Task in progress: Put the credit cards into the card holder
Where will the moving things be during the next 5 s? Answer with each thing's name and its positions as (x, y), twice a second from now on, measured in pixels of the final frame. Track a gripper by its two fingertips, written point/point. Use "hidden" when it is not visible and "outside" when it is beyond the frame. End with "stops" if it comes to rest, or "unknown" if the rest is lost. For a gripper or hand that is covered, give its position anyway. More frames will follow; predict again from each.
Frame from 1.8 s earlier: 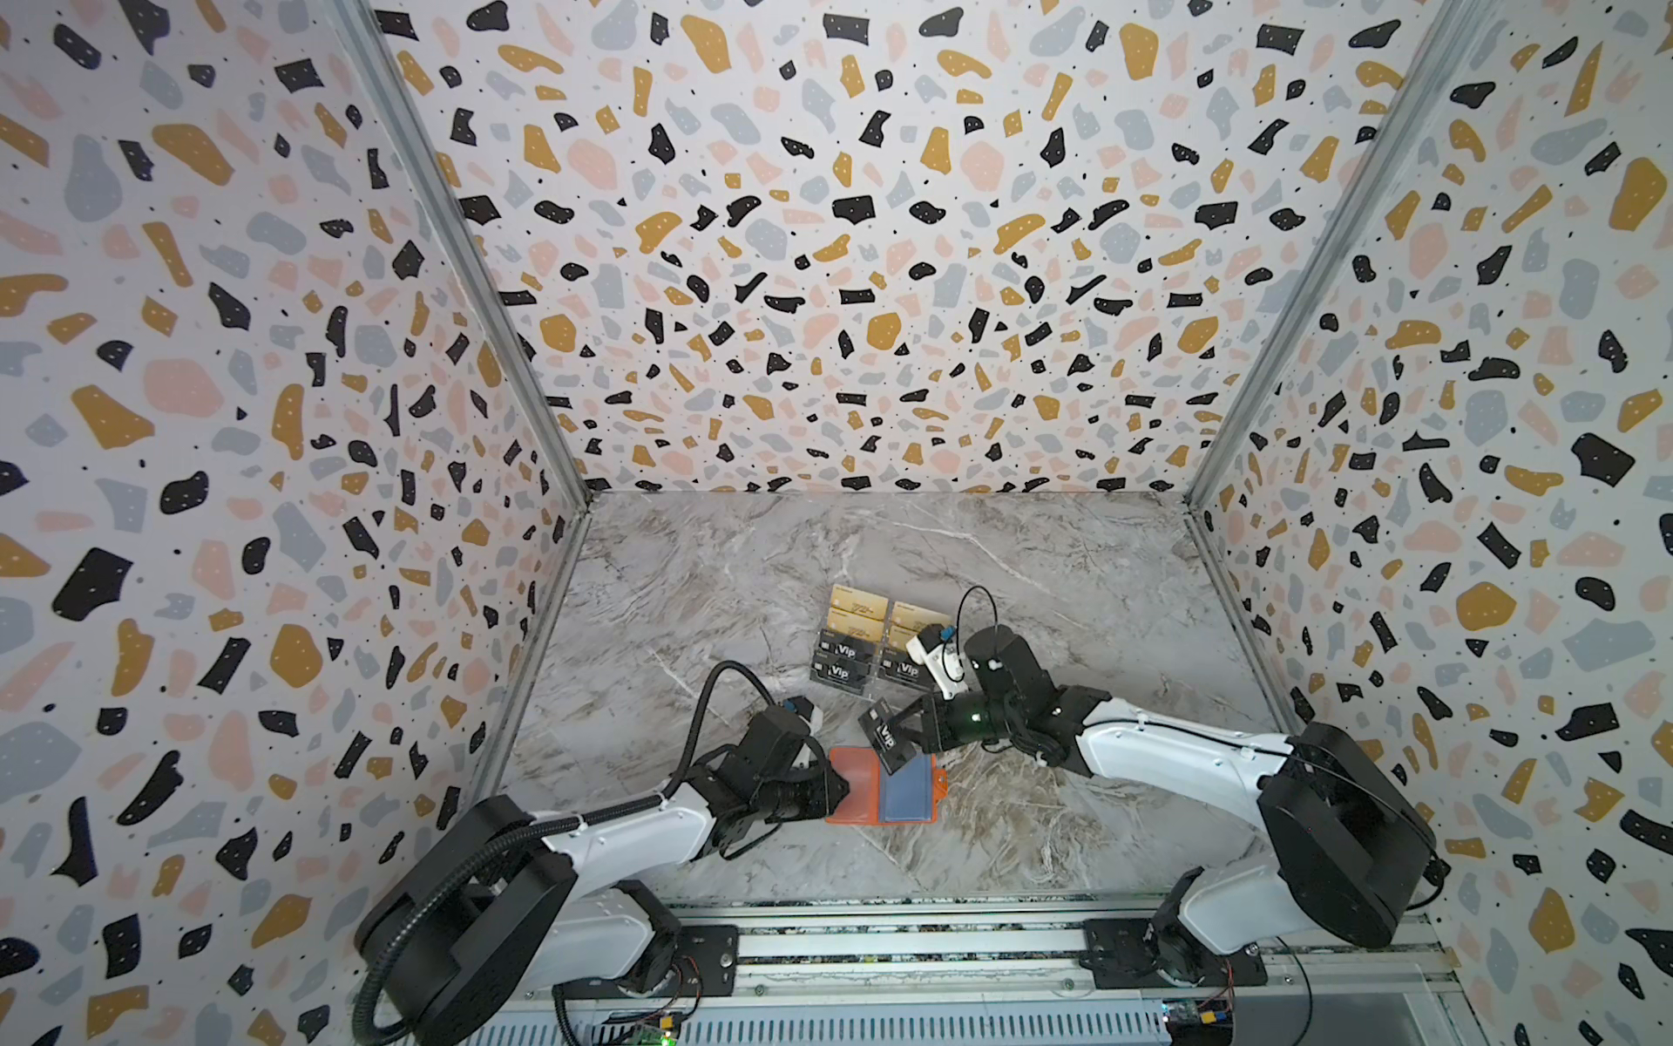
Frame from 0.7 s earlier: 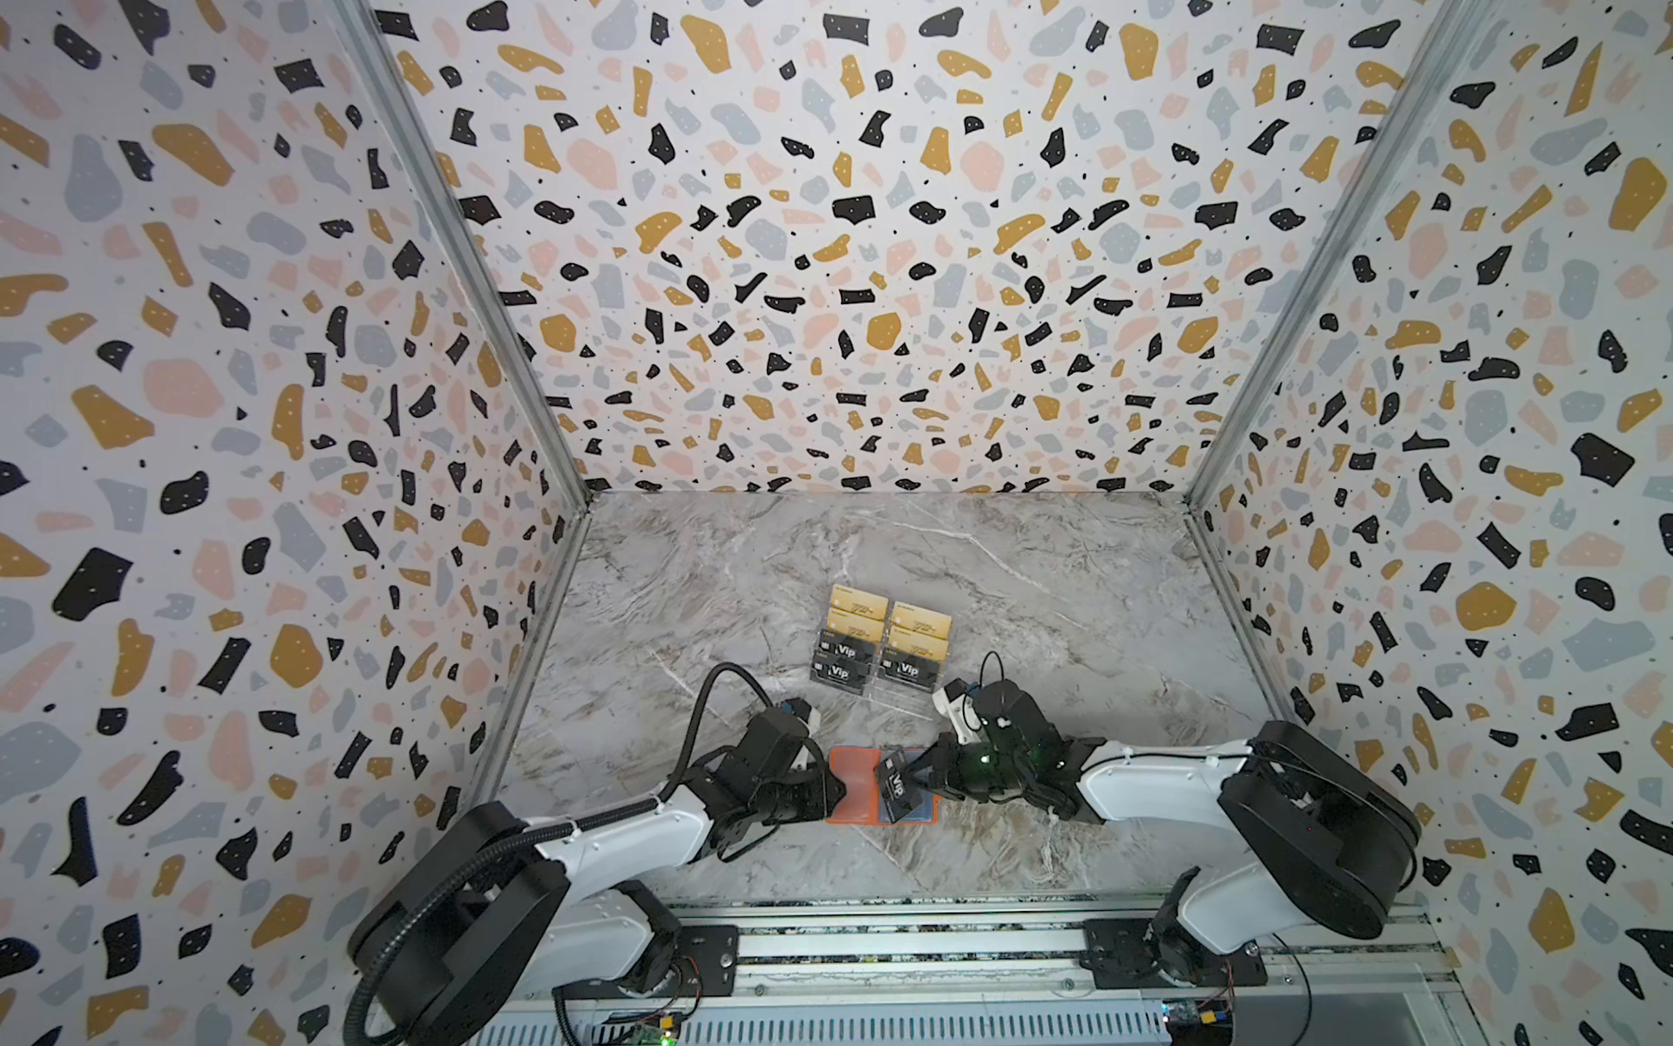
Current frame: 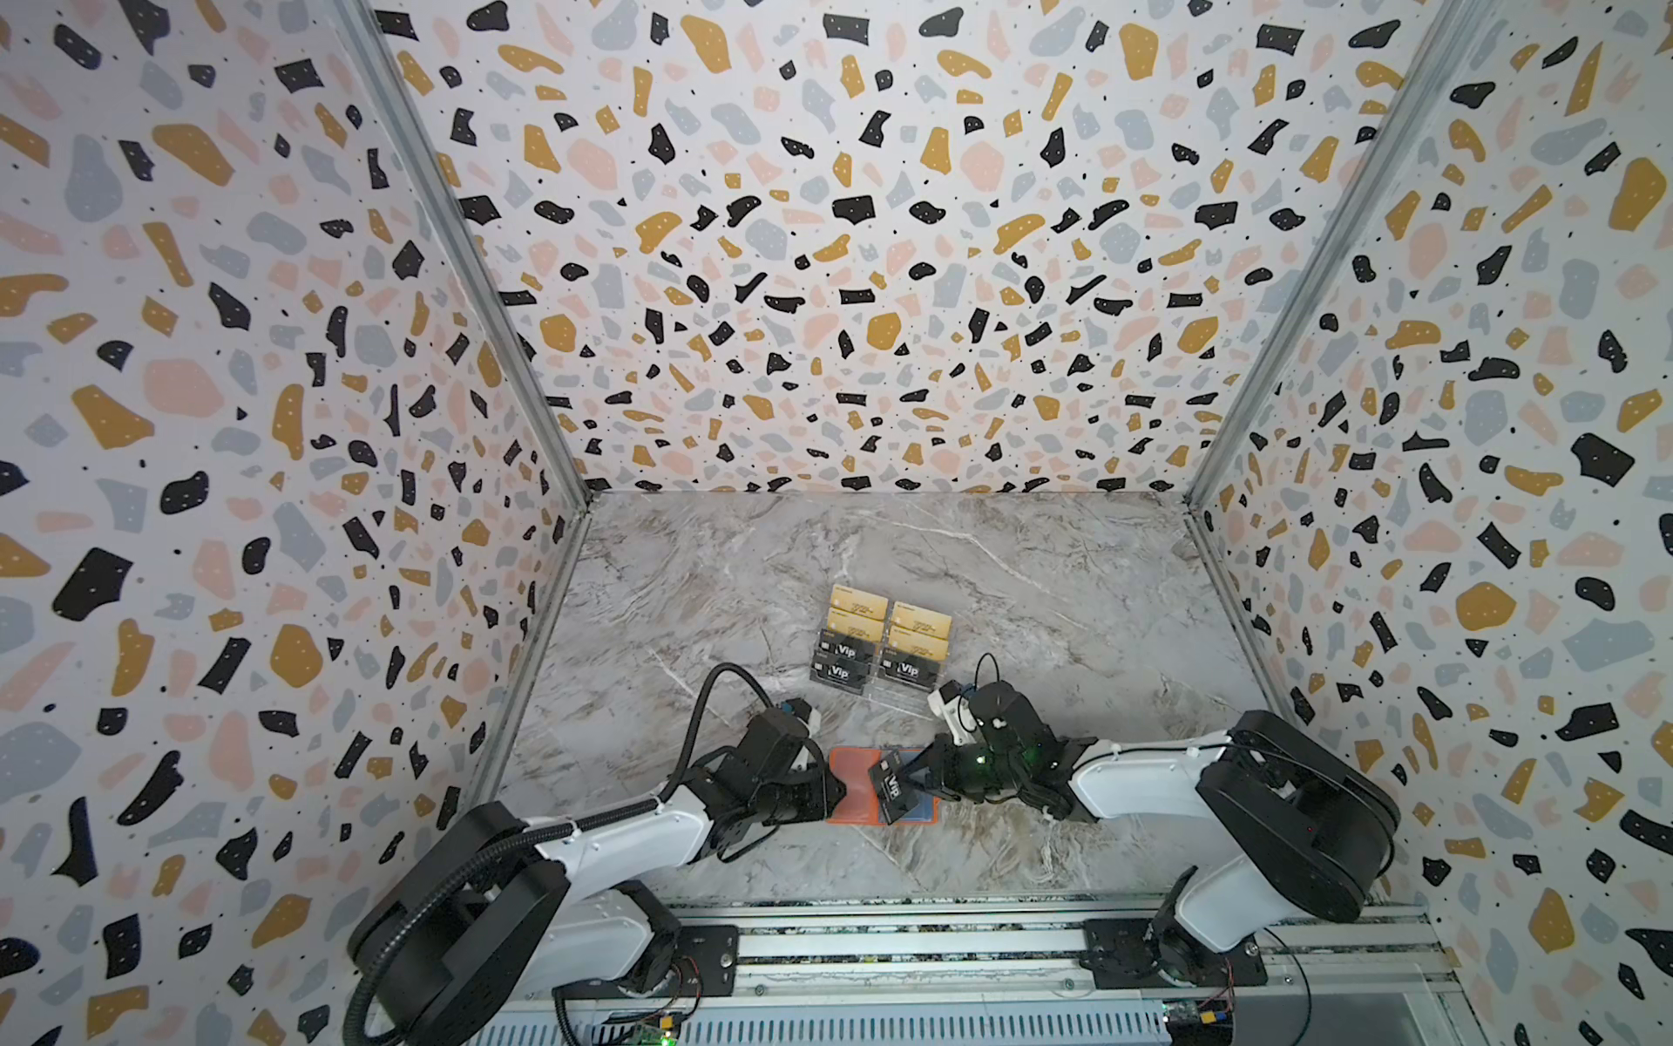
robot's right gripper: (898, 776)/(898, 776) (894, 770)/(894, 771) (894, 770)/(895, 770) (890, 770)/(890, 770) (889, 771)/(889, 771) (885, 773)/(885, 773) (876, 775)/(880, 776) (873, 779)/(893, 780) (866, 793)/(888, 793) (845, 797)/(868, 795) (847, 791)/(874, 787)

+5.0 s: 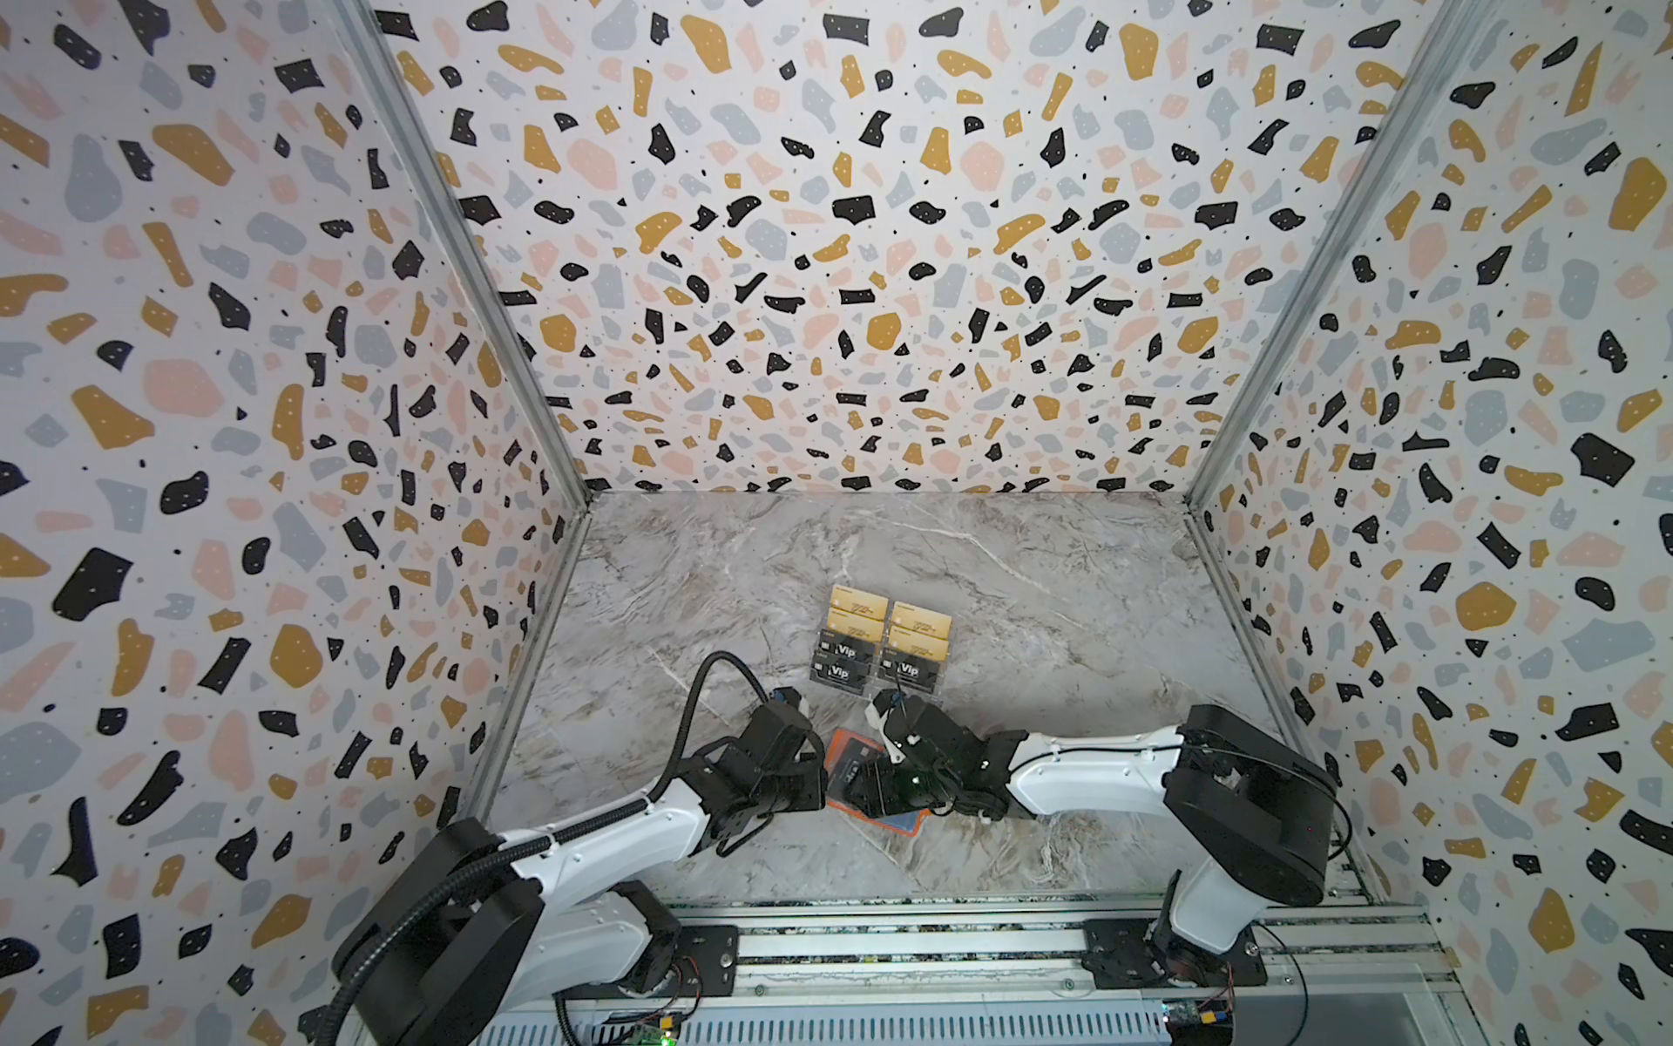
robot's left gripper: (816, 779)/(827, 778) (821, 779)/(831, 779) (822, 787)/(834, 787) (823, 788)/(835, 787) (819, 788)/(832, 786) (827, 783)/(841, 781) (837, 777)/(851, 776) (832, 762)/(849, 761) (874, 762)/(890, 762) (896, 773)/(912, 772) (903, 764)/(918, 763)
robot's right gripper: (847, 791)/(874, 787) (842, 774)/(869, 769) (838, 774)/(863, 768) (841, 783)/(868, 776) (862, 759)/(883, 753) (862, 770)/(875, 767) (855, 779)/(867, 776) (868, 763)/(880, 760) (910, 776)/(918, 773) (925, 774)/(932, 772) (927, 775)/(934, 772)

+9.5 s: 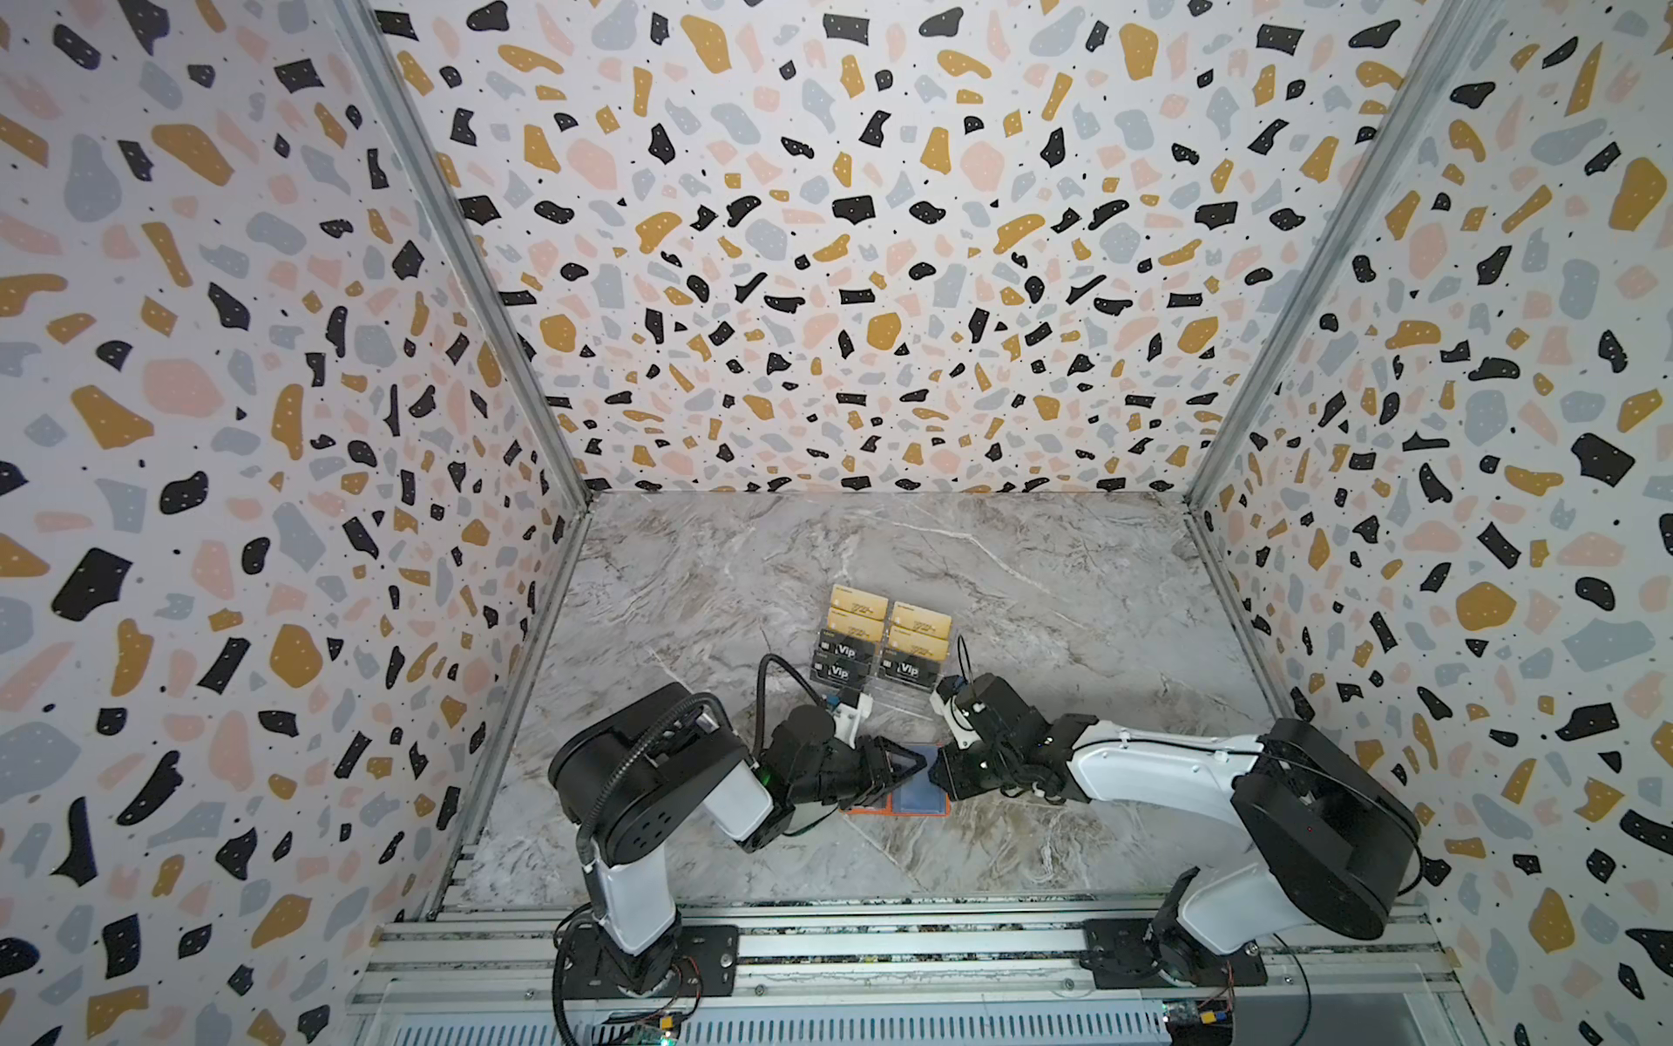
robot's left gripper: (913, 775)/(925, 765) (918, 773)/(918, 773) (916, 770)/(916, 770) (915, 771)/(915, 771) (903, 774)/(925, 762) (880, 748)/(908, 735) (820, 733)/(844, 723) (835, 759)/(853, 754) (849, 752)/(865, 748) (817, 739)/(835, 735) (802, 745)/(821, 738)
robot's right gripper: (929, 774)/(936, 772) (930, 762)/(936, 761) (939, 766)/(945, 765) (934, 771)/(939, 770) (922, 767)/(927, 766) (910, 774)/(915, 773) (887, 781)/(892, 779) (879, 781)/(883, 778) (882, 701)/(889, 697) (842, 647)/(850, 641) (827, 652)/(835, 644)

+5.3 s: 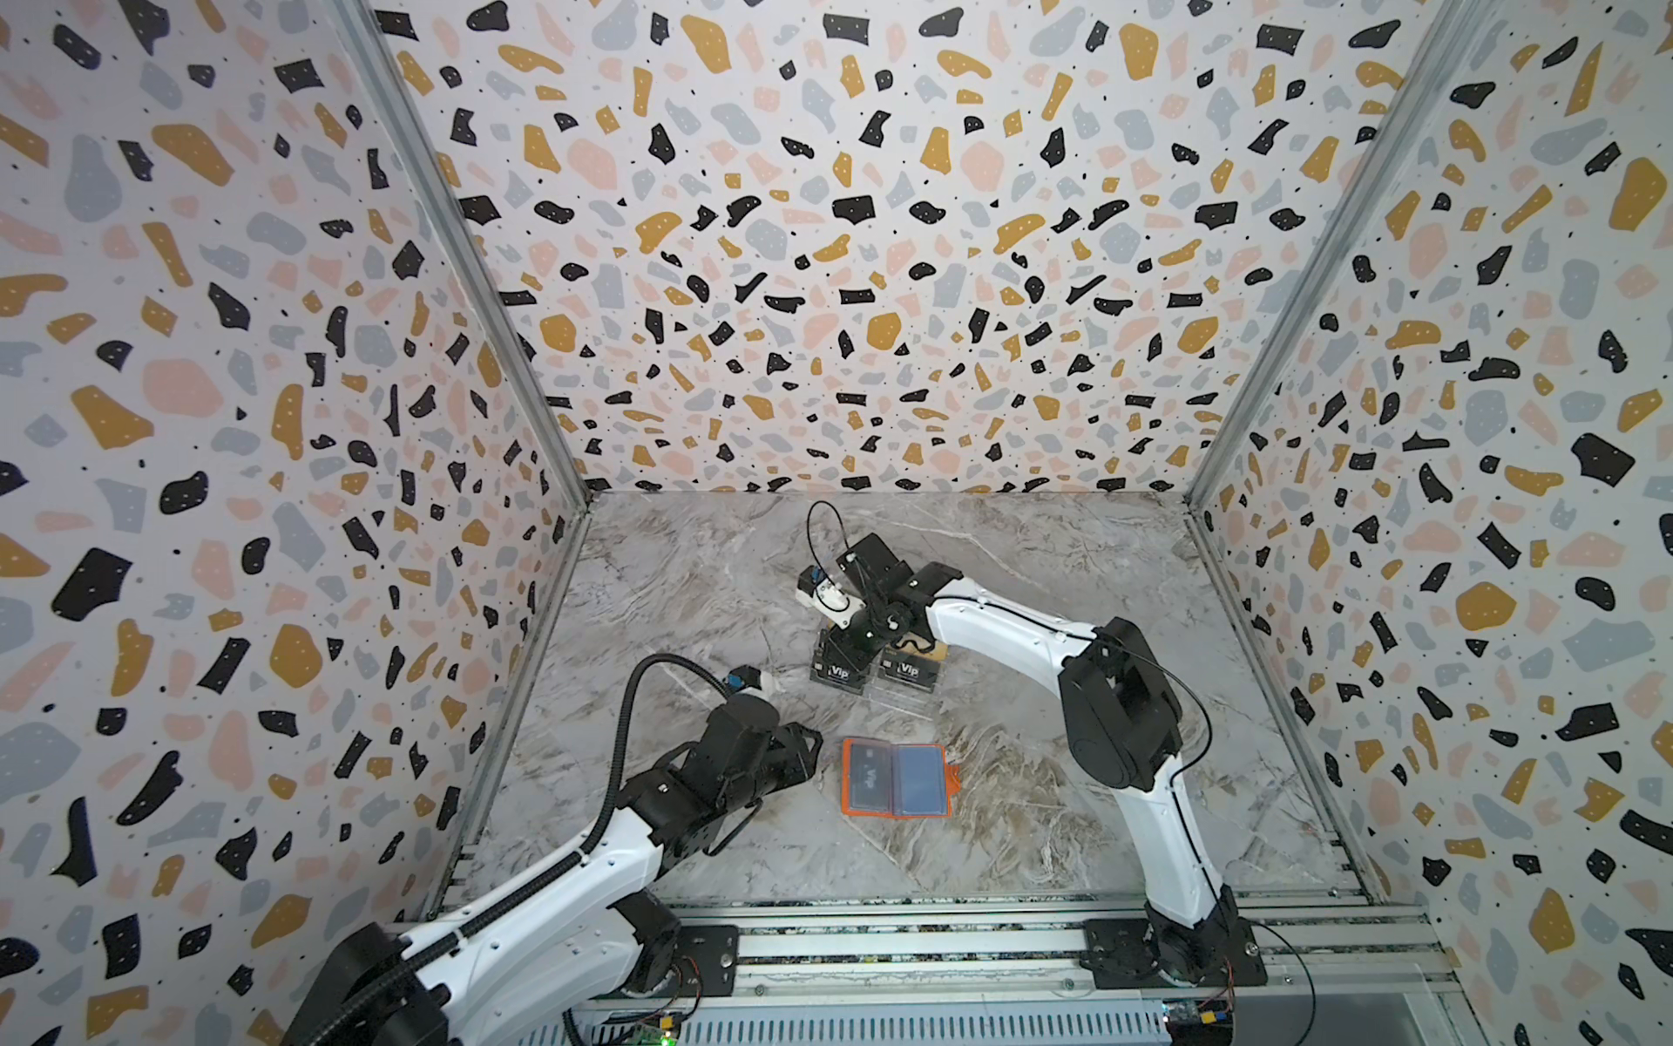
black credit card: (839, 669) (839, 669) (839, 669) (840, 666) (850, 666) (870, 676) (893, 712) (911, 757) (908, 766) stops
robot's left gripper: (800, 744)/(819, 737) (798, 748)/(818, 741) (802, 748)/(823, 741) (804, 750)/(825, 742) (805, 744)/(826, 736) (802, 725)/(823, 716) (841, 737)/(858, 736) (878, 754)/(886, 755) (857, 773)/(864, 774) stops
robot's right gripper: (823, 657)/(832, 648) (828, 667)/(839, 655) (828, 670)/(834, 663) (829, 665)/(830, 664) (828, 660)/(829, 659) (844, 652)/(844, 652) (898, 710)/(898, 710) (924, 742)/(924, 742) (918, 750)/(918, 750) stops

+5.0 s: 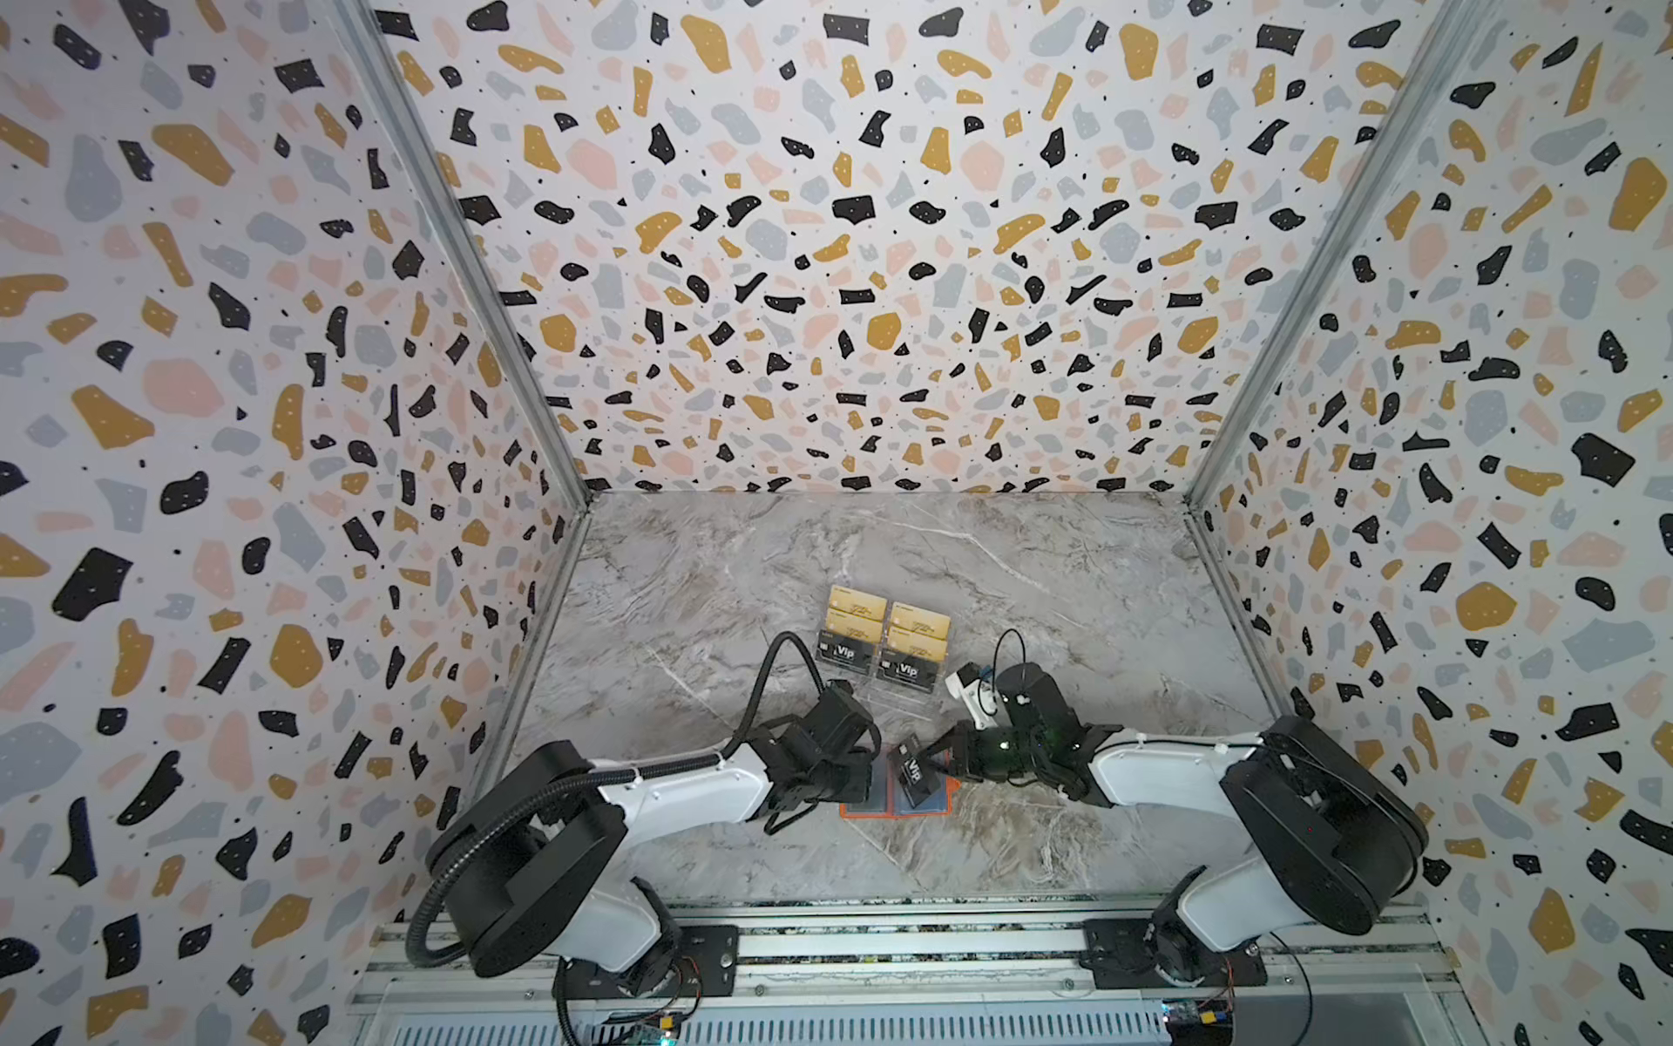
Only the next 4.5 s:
robot's left gripper: (855, 775)/(862, 776) (856, 776)/(862, 776) (853, 779)/(860, 779) (854, 782)/(856, 783) (854, 785)/(854, 785) (854, 787)/(854, 787) (854, 788)/(854, 788) (855, 787)/(855, 787) (856, 790)/(856, 790) (820, 765)/(842, 763)

